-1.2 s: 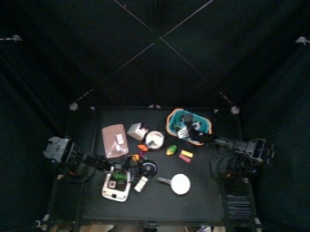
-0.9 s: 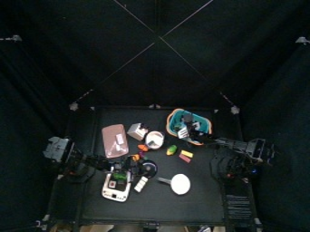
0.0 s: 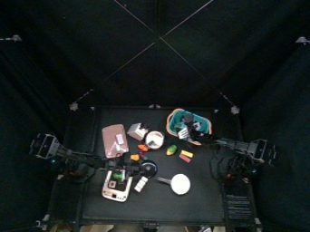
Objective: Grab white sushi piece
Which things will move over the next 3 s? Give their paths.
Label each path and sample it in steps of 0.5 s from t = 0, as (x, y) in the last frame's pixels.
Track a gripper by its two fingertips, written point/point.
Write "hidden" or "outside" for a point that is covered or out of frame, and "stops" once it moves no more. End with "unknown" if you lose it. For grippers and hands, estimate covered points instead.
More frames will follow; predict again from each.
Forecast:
robot's left gripper: (143, 164)/(142, 174) (139, 164)/(138, 174) (130, 161)/(129, 170) (123, 152)/(123, 163) (119, 145)/(121, 155) stops

